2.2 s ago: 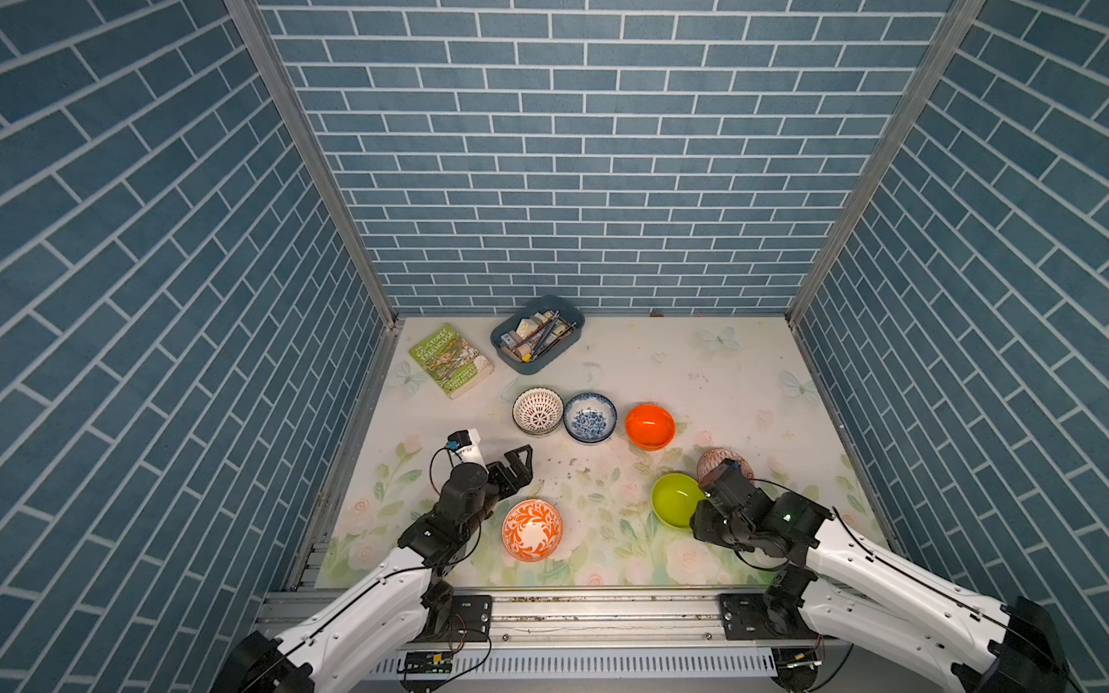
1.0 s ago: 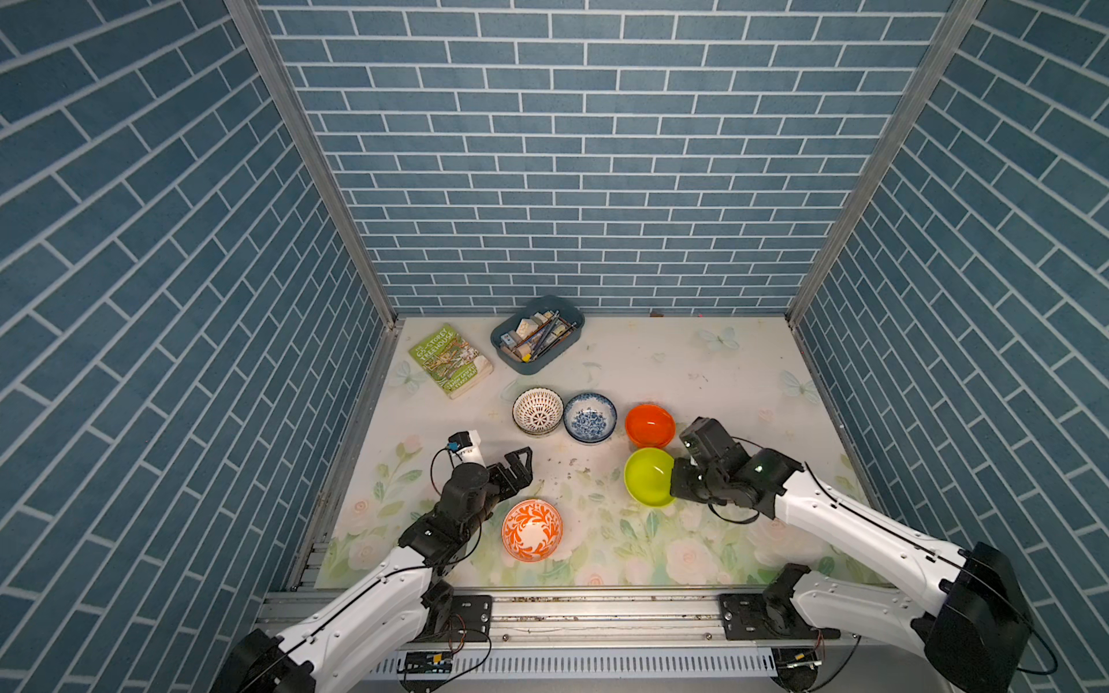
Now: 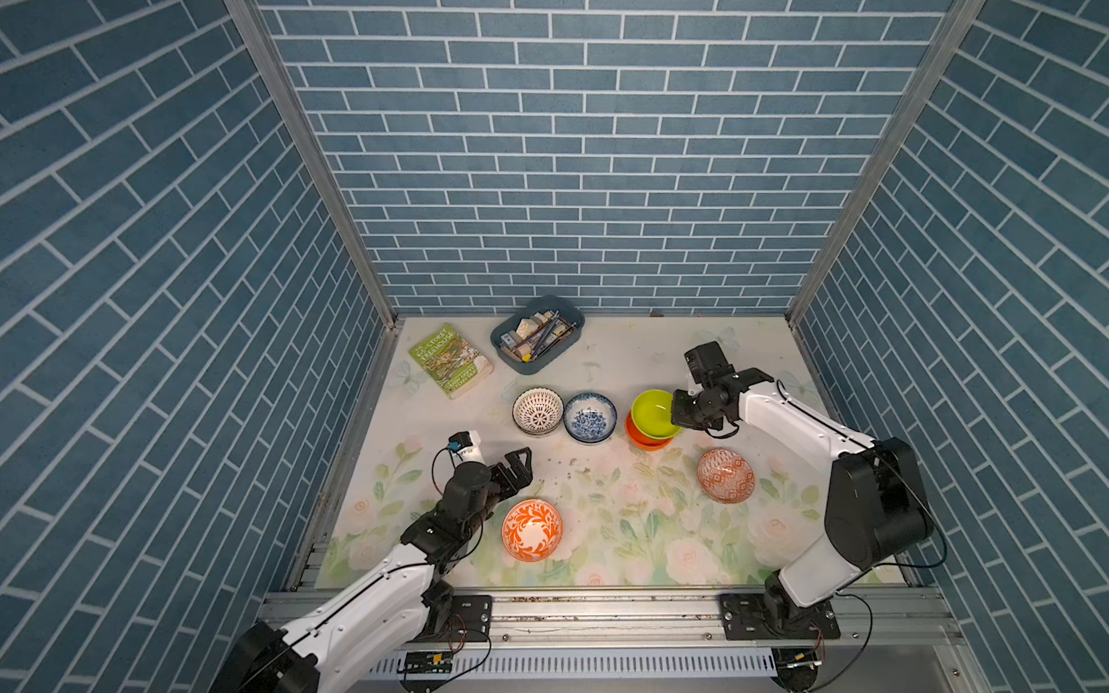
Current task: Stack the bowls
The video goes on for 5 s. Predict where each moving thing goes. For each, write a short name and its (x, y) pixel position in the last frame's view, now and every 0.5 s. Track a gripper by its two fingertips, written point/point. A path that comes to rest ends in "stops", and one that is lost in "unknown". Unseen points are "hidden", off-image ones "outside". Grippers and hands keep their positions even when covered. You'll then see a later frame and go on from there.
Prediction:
robot's right gripper: (677, 419)/(679, 419) (670, 419)/(673, 420) (668, 421)/(670, 421) (667, 421)/(675, 422) (669, 422)/(677, 423) (673, 424)/(675, 424) (663, 423)/(680, 426) (657, 441)/(691, 451) (640, 442)/(672, 454) (633, 430)/(663, 442) (643, 419)/(676, 431)

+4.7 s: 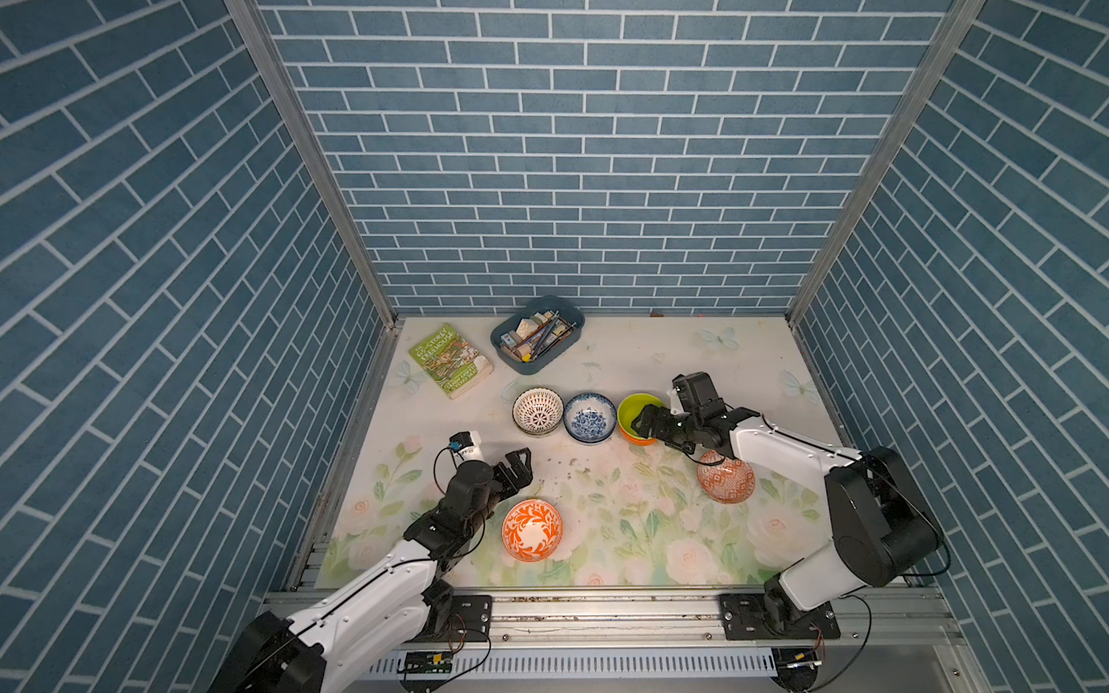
red finely patterned bowl: (726, 475) (726, 475) (726, 475) (726, 475) (723, 475) (705, 478) (672, 475) (657, 466) stops
robot's left gripper: (496, 468)/(529, 451) (496, 467)/(529, 451) (499, 467)/(532, 451) (500, 466)/(532, 450) (500, 464)/(532, 449) (500, 464)/(533, 449) (497, 467)/(529, 452) (492, 487)/(525, 471) (493, 506)/(526, 491) stops
robot's right gripper: (631, 425)/(662, 437) (668, 415)/(706, 429) (716, 453)/(757, 471) (722, 477)/(759, 496) (731, 494)/(749, 506) (723, 494)/(725, 496) (689, 488)/(691, 489) (672, 477)/(680, 480) (667, 470)/(684, 477) (673, 480)/(680, 482) (663, 481)/(685, 489)

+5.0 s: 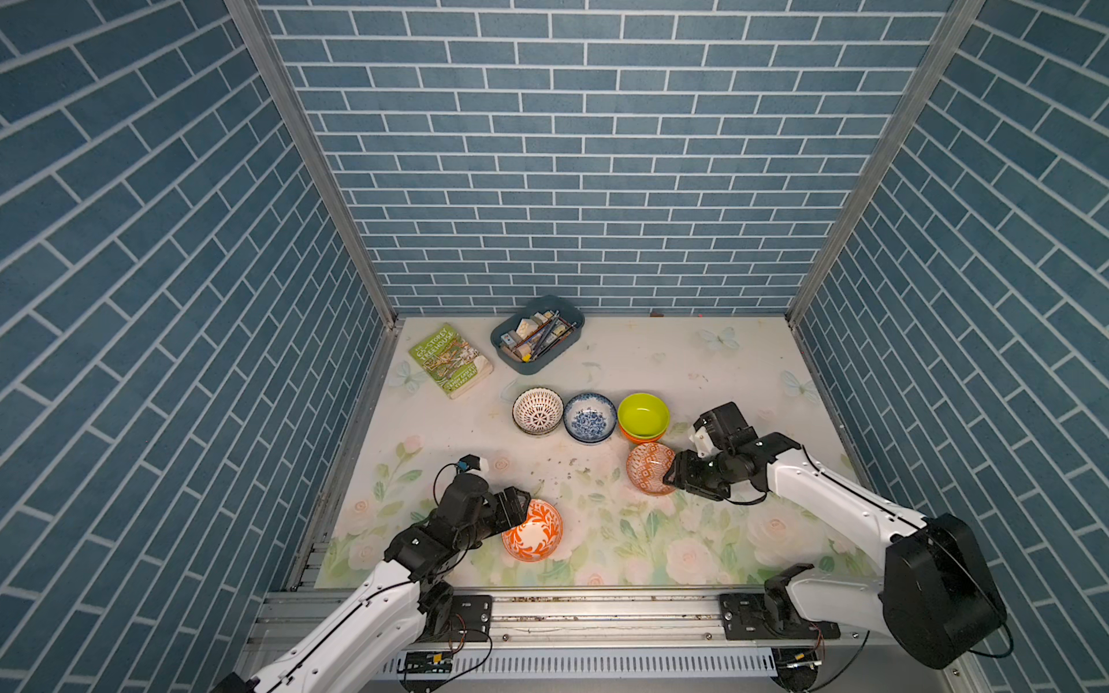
orange and white floral bowl: (532, 528) (534, 523) (542, 525) (585, 491) (645, 463) (667, 464) stops
robot's left gripper: (501, 509)/(530, 498) (504, 518)/(522, 512) (520, 521)/(528, 519) (551, 500)/(556, 499) (622, 453)/(628, 453) (639, 461)/(644, 461) (631, 461)/(636, 461) stops
robot's right gripper: (663, 481)/(685, 489) (672, 467)/(696, 474) (673, 466)/(697, 472) (678, 452)/(710, 462) (690, 433)/(729, 449) stops

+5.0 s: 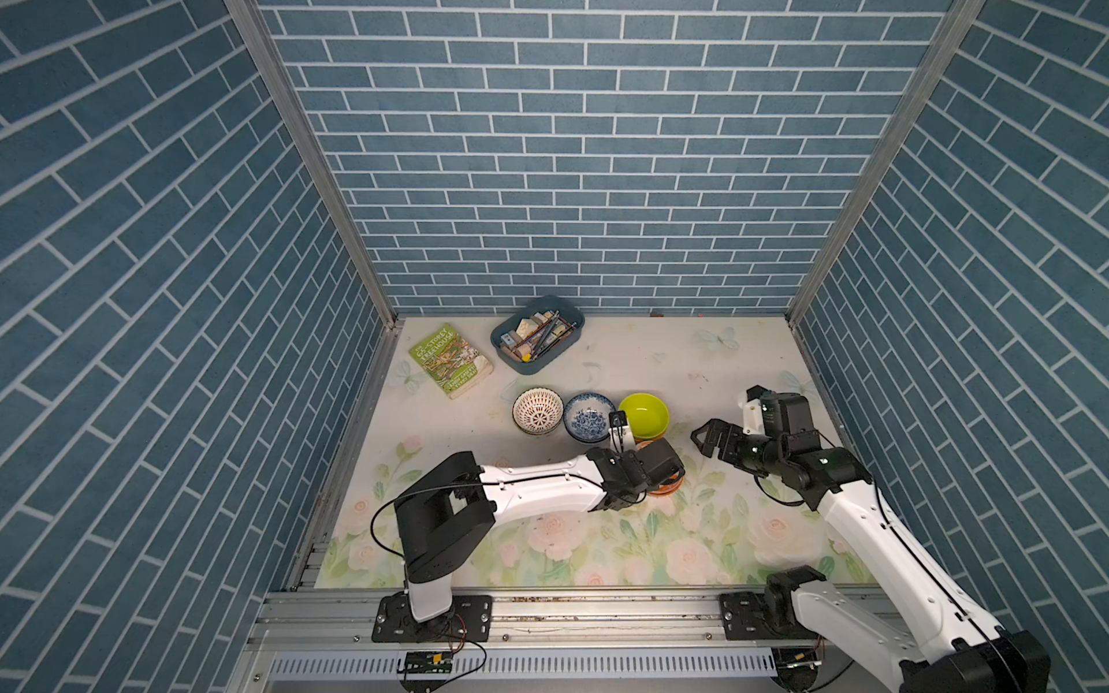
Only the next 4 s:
robot's left gripper: (626, 466)/(639, 464) (632, 466)/(635, 465) (624, 468)/(639, 466) (575, 438)/(623, 427) (417, 438)/(464, 411) (390, 447)/(435, 423) (411, 427)/(457, 414) (413, 415)/(459, 403) (414, 416)/(459, 404)
robot's right gripper: (693, 435)/(728, 450) (694, 435)/(729, 449) (695, 434)/(731, 449) (718, 419)/(760, 434) (754, 427)/(800, 445) (756, 426)/(805, 441) (739, 425)/(787, 431) (735, 410)/(783, 413) (735, 410)/(782, 413)

